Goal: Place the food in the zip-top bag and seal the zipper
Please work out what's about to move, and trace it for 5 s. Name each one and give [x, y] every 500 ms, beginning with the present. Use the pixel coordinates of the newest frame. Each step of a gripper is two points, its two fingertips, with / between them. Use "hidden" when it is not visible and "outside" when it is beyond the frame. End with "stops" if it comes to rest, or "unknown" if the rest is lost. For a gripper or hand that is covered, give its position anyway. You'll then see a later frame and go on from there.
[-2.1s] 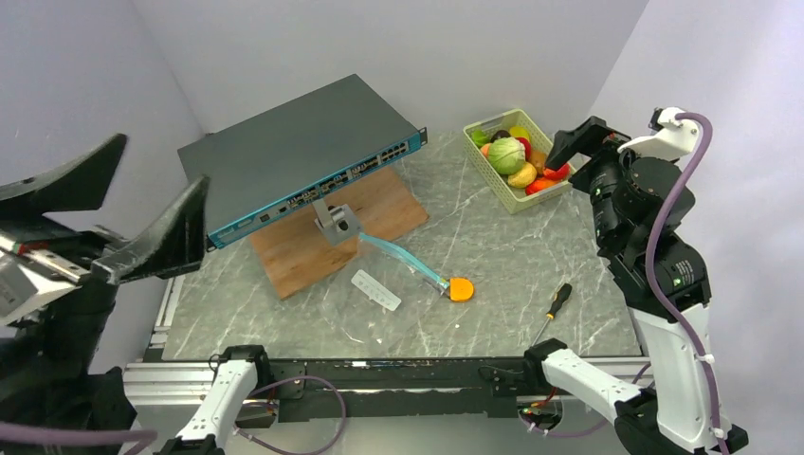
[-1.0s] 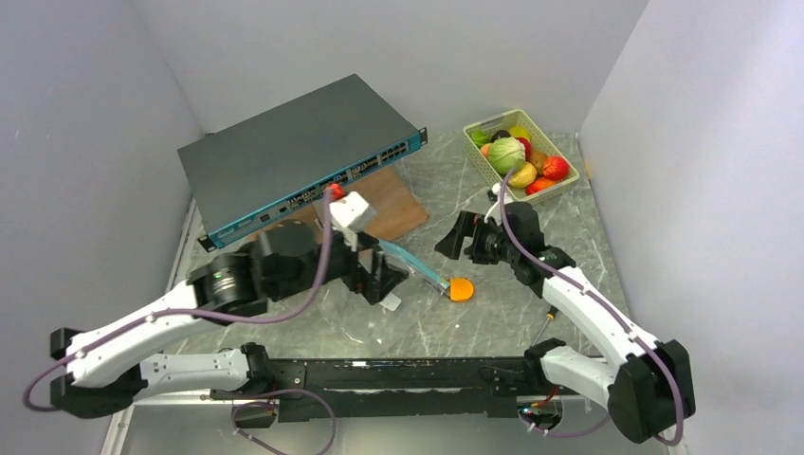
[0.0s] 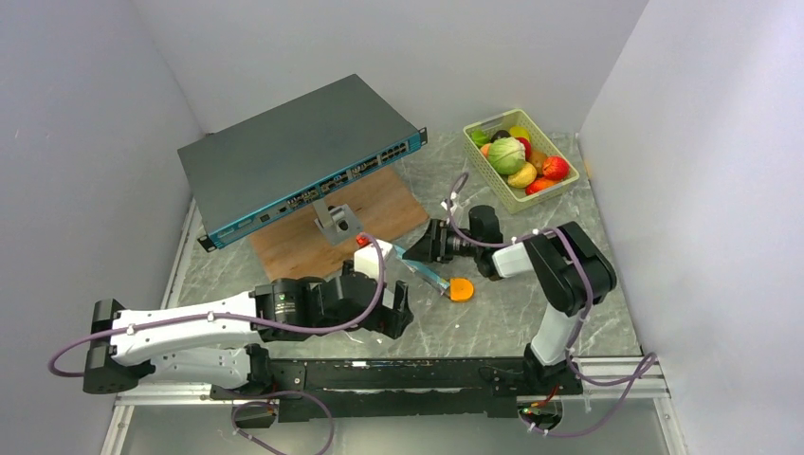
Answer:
clear zip-top bag: [381, 289] [381, 289] [393, 283] [402, 278] [383, 316] [380, 298] [380, 287] [377, 293] [369, 305] stops
robot's left gripper: [377, 300]/[411, 316] [369, 305]/[403, 317] [361, 309]/[396, 318] [352, 303]/[386, 303] [364, 272]/[398, 263] [366, 270]/[397, 250] [373, 271]/[391, 256] [381, 264]/[381, 264] [367, 275]/[367, 275] stops
robot's right gripper: [402, 256]/[413, 256] [398, 264]/[400, 265] [404, 259]/[404, 259] [419, 257]/[419, 257] [393, 291]/[393, 290] [390, 277]/[390, 276] [389, 274]/[389, 273] [390, 281]/[394, 273] [408, 268]/[431, 250] [430, 231]/[456, 228] [388, 276]/[406, 266]

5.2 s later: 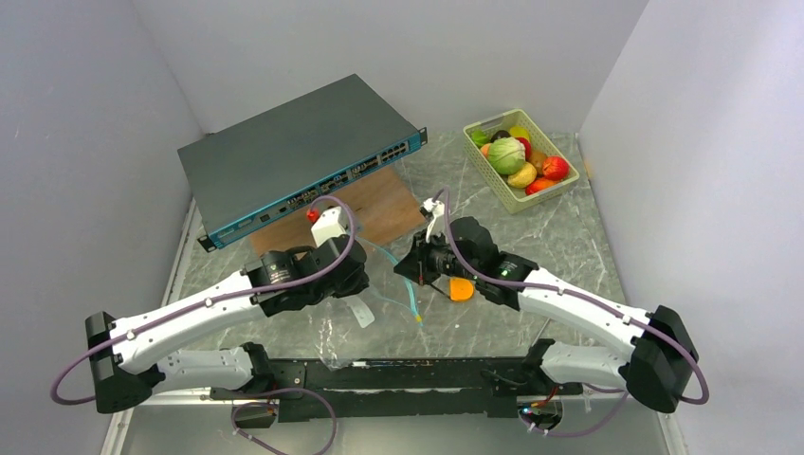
clear zip-top bag: [366, 304] [363, 300] [359, 292] [356, 291] [354, 294] stops
robot's right gripper: [394, 269]/[395, 268] [390, 260]/[391, 260] [414, 254]/[415, 254] [408, 258]/[416, 256] [436, 219]/[458, 219] [501, 154]/[527, 176] [509, 131]/[532, 152] [500, 140]/[524, 157] [496, 143]/[511, 153] [501, 136]/[506, 139] [505, 140]/[513, 145]

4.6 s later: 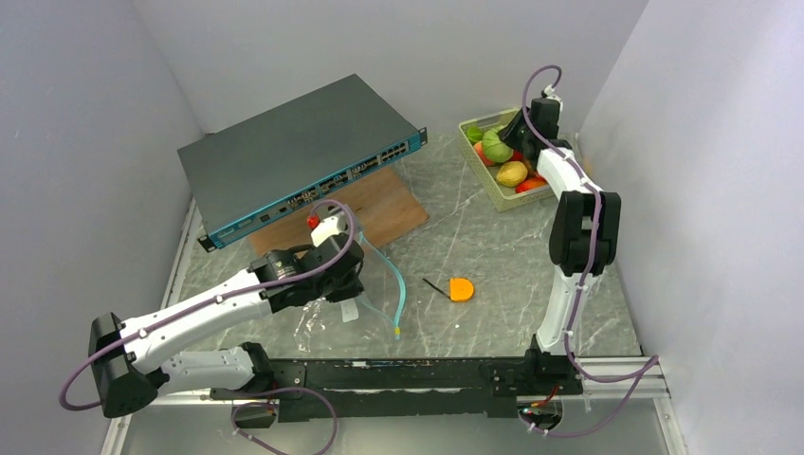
clear zip-top bag: [350, 302] [355, 298] [356, 299] [360, 300] stops
green cabbage: [499, 145] [494, 159] [460, 231] [425, 264] [396, 277] [396, 274] [397, 275] [380, 304] [360, 322] [352, 326] [352, 328]
robot's left gripper: [361, 287]/[361, 287] [368, 285]/[368, 285] [371, 286]/[371, 286] [373, 286]/[373, 286] [379, 287]/[379, 287] [379, 286]/[379, 286] [377, 288]/[377, 288] [375, 288]/[375, 288] [377, 291]/[377, 291] [373, 289]/[373, 289] [371, 287]/[371, 287]
robot's right gripper: [502, 135]/[508, 139] [496, 146]/[506, 152] [447, 225]/[459, 226] [419, 257]/[426, 247] [393, 268]/[402, 257] [389, 268]/[400, 257] [384, 277]/[407, 253] [384, 280]/[406, 256] [419, 258]/[447, 253] [440, 228]/[472, 233] [488, 167]/[518, 185]

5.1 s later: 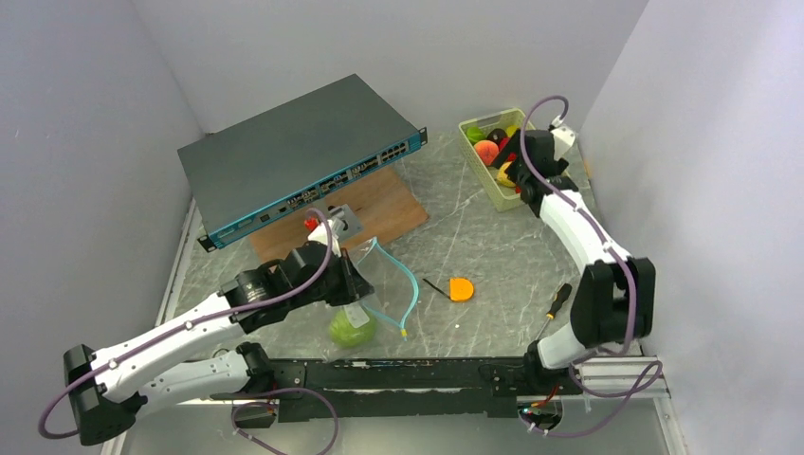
red tomato: hidden hidden hidden [539, 172] [529, 168] [472, 189] [432, 264] [421, 276] [397, 285] [385, 302] [374, 303]
robot's left gripper: [372, 288]/[372, 288] [374, 293]/[374, 293] [370, 305]/[370, 305] [378, 296]/[378, 296] [381, 295]/[381, 295] [377, 296]/[377, 296] [378, 296]/[378, 296] [380, 296]/[380, 296] [381, 294]/[381, 294] [375, 294]/[375, 294] [369, 293]/[369, 293]
robot's right gripper: [502, 159]/[531, 178] [529, 160]/[560, 176] [537, 149]/[564, 164] [532, 164]/[554, 176] [520, 163]/[542, 172] [460, 175]/[485, 179] [417, 259]/[440, 258] [408, 277]/[428, 266] [386, 288]/[406, 271] [374, 282]/[400, 262] [376, 264]/[405, 245]

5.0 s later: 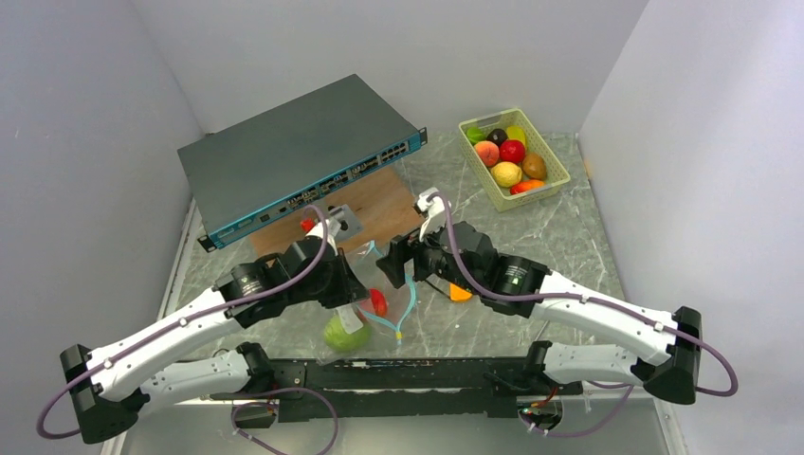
yellow pear: [506, 173] hidden [506, 173] [506, 173] [506, 173] [507, 164] [497, 166] [456, 199] [422, 248] [379, 277] [372, 276]
robot's left gripper: [368, 293]/[368, 293] [360, 294]/[360, 294] [358, 299]/[358, 299] [351, 302]/[351, 302] [352, 300]/[352, 300] [352, 300]/[352, 300] [352, 301]/[352, 301] [357, 298]/[357, 298] stops
robot's right gripper: [378, 260]/[407, 242] [449, 195]/[482, 200] [501, 166]/[530, 182] [503, 153]/[531, 166] [495, 168]/[520, 178] [495, 167]/[520, 176] [496, 145]/[523, 154] [448, 199]/[476, 201] [419, 258]/[438, 241] [373, 286]/[388, 267] [367, 282]/[385, 269]

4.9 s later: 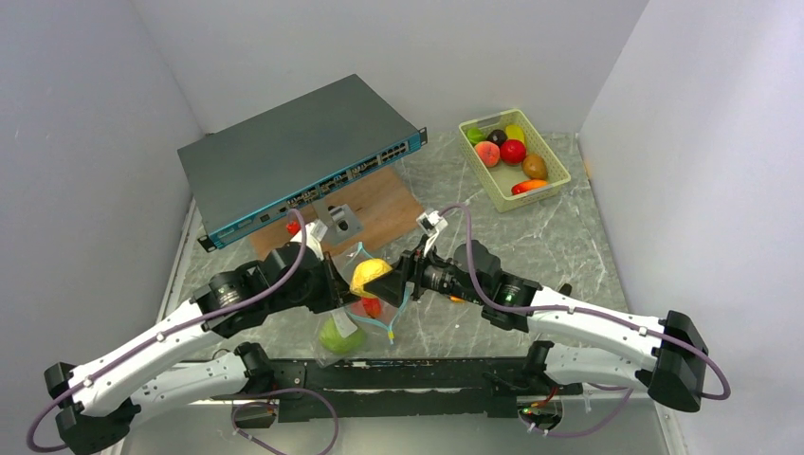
clear zip-top bag: [358, 305] [363, 302] [359, 305] [358, 305] [356, 304] [357, 300] [355, 289] stops
green cabbage: [342, 334] [353, 333] [353, 337] [351, 338] [350, 338] [361, 331] [380, 305] [379, 305] [379, 306] [378, 310] [376, 313]
red tomato: [368, 303] [374, 297] [369, 302] [360, 299] [355, 297] [354, 294] hidden hidden hidden hidden hidden
yellow pear: [371, 278] [376, 269] [378, 289] [371, 298] [367, 306] [367, 307] [349, 297] [343, 294] stops
robot's left gripper: [359, 296]/[359, 296] [363, 292]/[363, 292] [356, 300]/[356, 300] [352, 300]/[352, 300] [348, 301]/[348, 301] [346, 300]/[346, 300] [348, 309]/[348, 309] [344, 306]/[344, 306] stops
robot's right gripper: [366, 284]/[383, 270] [370, 271]/[391, 259] [352, 281]/[381, 263] [354, 270]/[386, 252] [387, 278]/[407, 269] [380, 260]/[381, 260] [363, 264]/[363, 264] [357, 253]/[375, 242] [429, 181]/[454, 179] [494, 156]/[516, 164] [509, 139]/[535, 159]

